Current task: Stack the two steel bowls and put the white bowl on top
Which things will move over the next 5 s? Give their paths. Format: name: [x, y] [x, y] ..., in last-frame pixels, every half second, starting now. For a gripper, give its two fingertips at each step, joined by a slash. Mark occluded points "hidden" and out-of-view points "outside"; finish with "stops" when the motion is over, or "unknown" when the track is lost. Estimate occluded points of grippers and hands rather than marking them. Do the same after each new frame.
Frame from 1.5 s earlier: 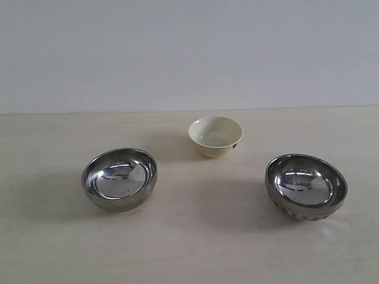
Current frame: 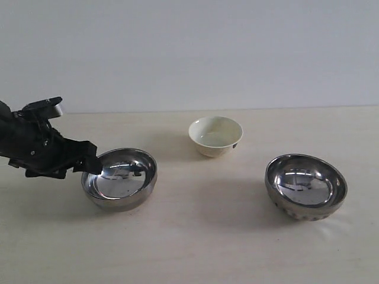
smooth steel bowl: [120, 179] [114, 177] [123, 178] [163, 190] [214, 208] [210, 206] stops
robot's left gripper: [68, 174]/[101, 170] [85, 180]/[98, 178] [96, 182]/[99, 181] [159, 177]/[163, 177] [192, 198]/[196, 199] [189, 197]/[193, 197] [185, 198]/[189, 199] [176, 176]/[202, 178] [173, 96]/[175, 96] [45, 76]/[48, 77] outside

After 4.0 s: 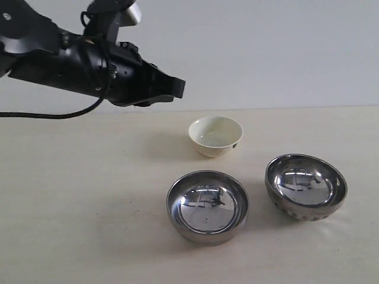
robot's left gripper: [173, 96]/[175, 96] [45, 76]/[48, 77] outside outside outside outside outside outside outside outside outside

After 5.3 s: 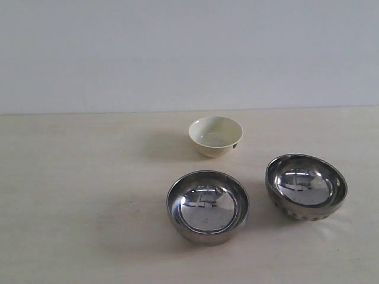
robot's right gripper: outside outside outside outside outside outside outside [346, 112]/outside [318, 165]/[355, 166] [324, 187]/[359, 188] [319, 198]/[352, 199]

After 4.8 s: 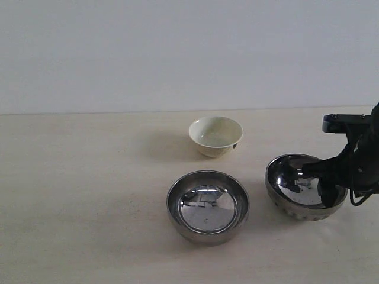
dimpled steel bowl: [306, 187] [307, 188] [304, 185] [274, 180] [244, 176] [220, 174] [219, 182] [217, 190] [215, 195] [214, 198] [214, 201]
robot's right gripper: [321, 194]/[354, 195] [316, 198]/[349, 200] [324, 195]/[334, 196] [326, 190]/[331, 190] [282, 160]/[286, 161] [237, 177]/[240, 177] [238, 185]/[242, 185] [236, 184]/[243, 184] [227, 179]/[247, 179] [230, 158]/[240, 157] [241, 169]/[242, 169]

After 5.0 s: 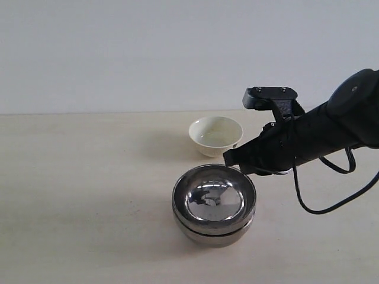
white ceramic bowl: [216, 137] [216, 137] [216, 137] [216, 137] [214, 126] [211, 113] [211, 123] [213, 149] [214, 174] [214, 193] [214, 199]
robot's right gripper: [241, 169]/[242, 169] [243, 168]/[243, 168] [227, 116]/[248, 119] [216, 132]/[237, 137] [222, 138]/[224, 139] [211, 99]/[213, 99] [237, 136]/[239, 137] [234, 176]/[237, 176] [227, 177]/[229, 177] [219, 178]/[238, 175] [230, 139]/[231, 139]

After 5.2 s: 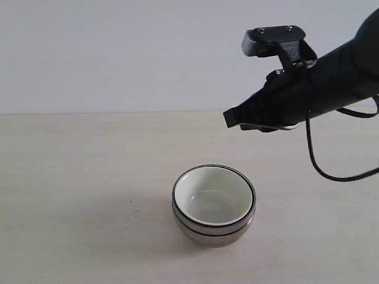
robot's right gripper: [240, 124]/[241, 124] [308, 68]/[308, 68] outside outside outside outside outside outside outside outside outside

